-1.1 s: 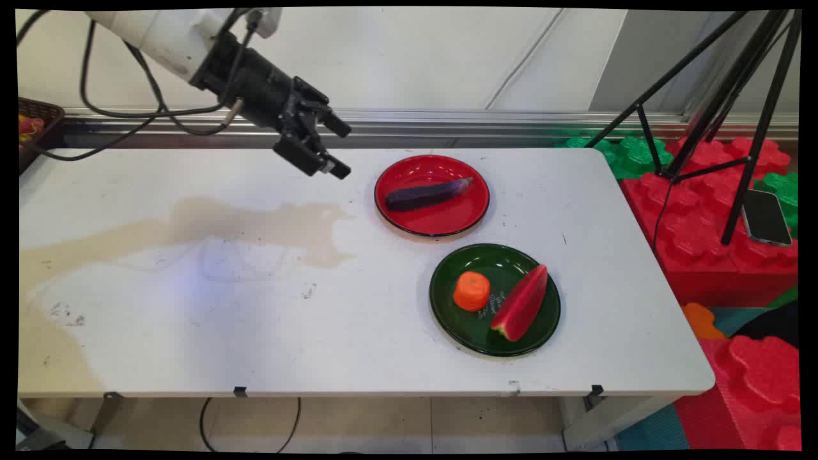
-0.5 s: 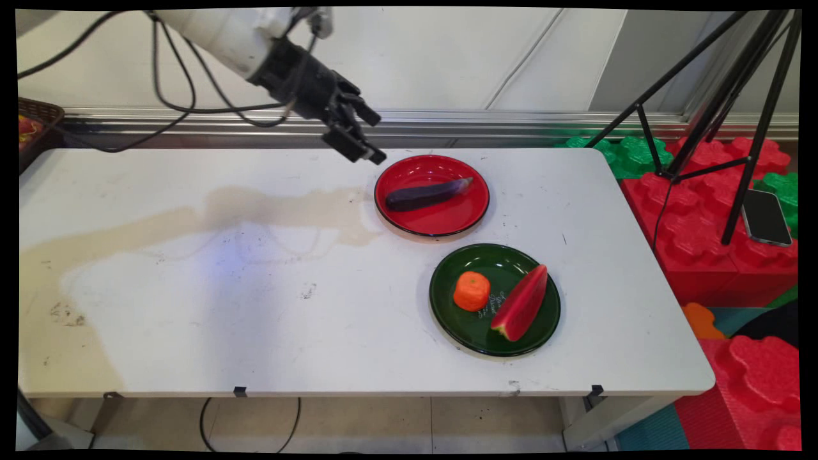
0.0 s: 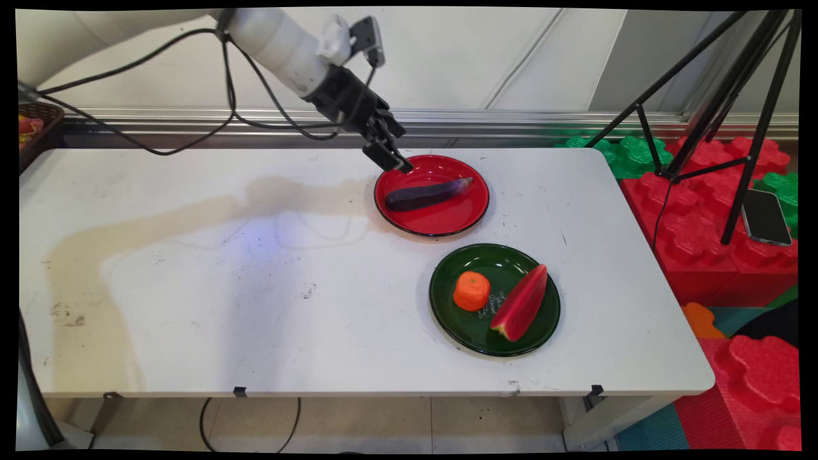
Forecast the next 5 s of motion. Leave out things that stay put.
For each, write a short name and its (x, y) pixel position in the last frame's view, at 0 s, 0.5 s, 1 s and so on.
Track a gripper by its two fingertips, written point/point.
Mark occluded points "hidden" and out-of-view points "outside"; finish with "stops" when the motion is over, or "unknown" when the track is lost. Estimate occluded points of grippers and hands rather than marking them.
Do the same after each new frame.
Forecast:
purple eggplant: (427, 195) (427, 195) (427, 195) (427, 195) (427, 196) (428, 196) (424, 189) (419, 181) (401, 174) (370, 174) (327, 187)
black robot gripper: (409, 170)/(401, 134) (413, 185)/(407, 151) (417, 200)/(411, 167) (417, 210)/(412, 178) (419, 211)/(414, 183) (418, 205)/(415, 190) (413, 198)/(410, 182) (408, 190)/(406, 175) (390, 183)/(388, 168) (357, 182)/(357, 167) (312, 194)/(314, 179)

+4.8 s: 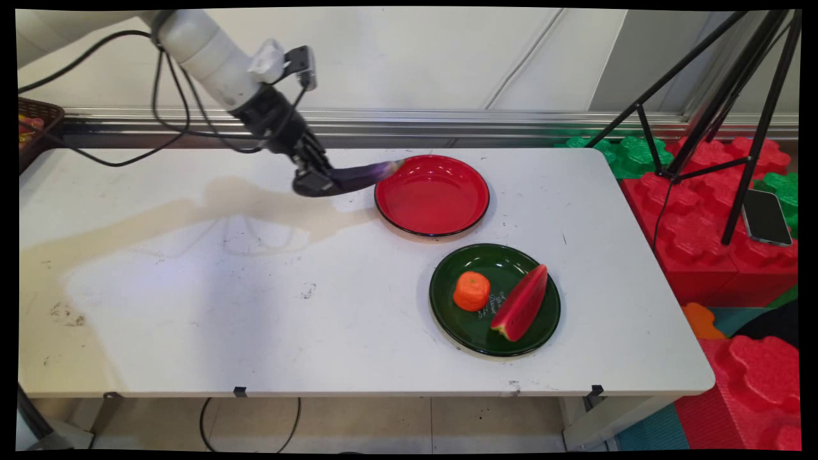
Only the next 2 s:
purple eggplant: (344, 180) (305, 196) (291, 208) (291, 219) (290, 225)
black robot gripper: (329, 188)/(330, 172) (289, 204)/(292, 187) (277, 216)/(280, 199) (277, 225)/(279, 207) (277, 230)/(279, 212)

